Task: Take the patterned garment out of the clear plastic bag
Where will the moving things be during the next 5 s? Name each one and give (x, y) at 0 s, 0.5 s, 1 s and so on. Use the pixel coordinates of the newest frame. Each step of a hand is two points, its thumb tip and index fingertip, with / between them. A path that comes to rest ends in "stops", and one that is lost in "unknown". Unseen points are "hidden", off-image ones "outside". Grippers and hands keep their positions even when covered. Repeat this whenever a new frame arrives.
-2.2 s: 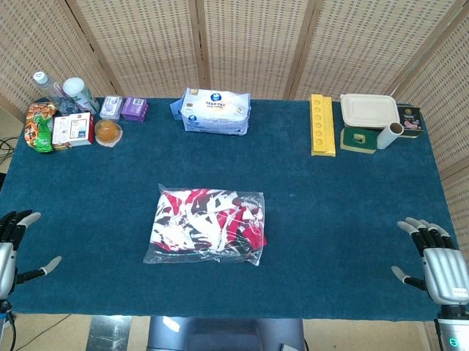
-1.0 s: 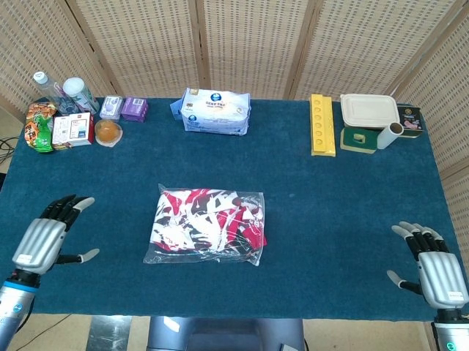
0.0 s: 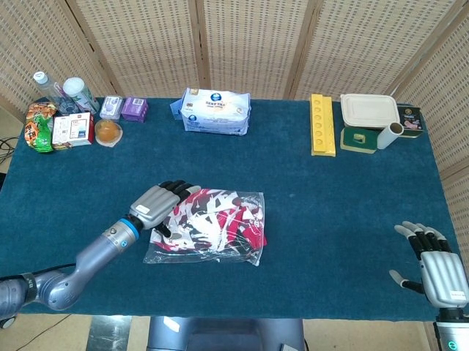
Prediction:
clear plastic bag: (207, 226) (207, 226) (214, 228) (224, 230) (243, 222) (247, 222) (253, 229) (257, 229) (259, 231) (262, 234) (264, 235)
red, white and grey patterned garment: (209, 222) (209, 222) (216, 223) (226, 226) (247, 216) (253, 217) (260, 223) (263, 223) (265, 225) (267, 228) (268, 230)
left robot hand: (180, 236)/(200, 188) (205, 243)/(232, 195) (223, 237)/(245, 200) (240, 231)/(256, 205) (250, 219)/(265, 192) (248, 223)/(267, 201) (254, 229)/(273, 210) (258, 229)/(276, 208) (261, 231)/(279, 210) (265, 233)/(283, 212) (267, 234)/(285, 214)
right robot hand: (390, 271)/(395, 227) (395, 269)/(401, 224) (400, 269)/(407, 225) (404, 270)/(412, 225) (395, 263)/(401, 221) (369, 251)/(369, 214) (336, 252)/(332, 217) (328, 252)/(324, 218) (318, 252)/(314, 218) (308, 250)/(303, 218) (302, 248)/(298, 220)

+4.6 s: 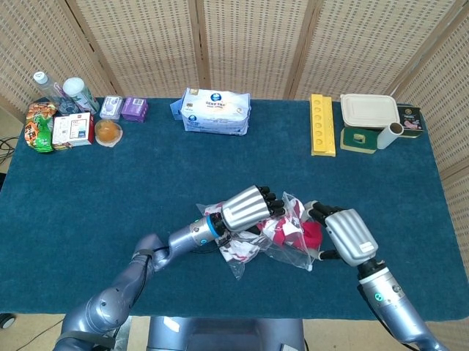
left robot hand: (265, 233)/(284, 213) (267, 235)/(286, 214) (267, 236)/(286, 215) (267, 238)/(287, 218) (267, 240)/(286, 219) (264, 237)/(283, 211) (258, 232)/(289, 192) (222, 217)/(240, 191) (208, 216)/(221, 196) (210, 221)/(224, 203) (218, 216)/(227, 205)
right robot hand: (306, 249)/(302, 219) (300, 248)/(298, 221) (297, 247)/(295, 223) (296, 245)/(293, 226) (295, 243)/(294, 228) (295, 242)/(293, 231) (297, 242)/(295, 232) stops

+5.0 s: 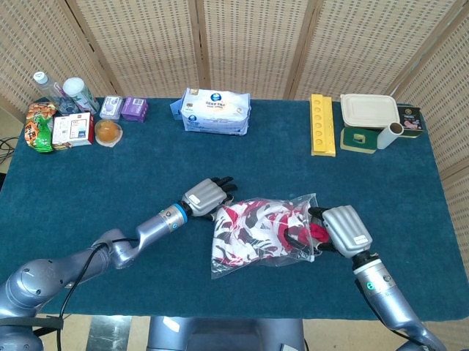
clear plastic bag: (263, 234) (255, 231) (244, 229) (223, 228) (193, 220) (147, 216) (140, 222) (154, 229) (149, 232) (143, 236) (143, 237)
red, white and grey patterned garment: (265, 232) (260, 230) (253, 229) (242, 228) (246, 219) (259, 212) (274, 217) stops
left robot hand: (218, 216)/(227, 205) (207, 213)/(214, 203) (193, 210)/(199, 201) (173, 207)/(177, 198) (138, 199)/(141, 193) (88, 196)/(91, 189) (84, 201)/(87, 180) (94, 214)/(92, 164) (83, 221)/(74, 177) (75, 239)/(71, 189) (48, 246)/(29, 194)
right robot hand: (300, 243)/(298, 233) (303, 242)/(301, 230) (305, 241)/(303, 228) (308, 240)/(306, 224) (329, 232)/(328, 217) (355, 228)/(357, 212) (360, 229)/(362, 214) (354, 237)/(354, 198) (361, 246)/(361, 192) (366, 249)/(367, 195) (375, 248)/(382, 193)

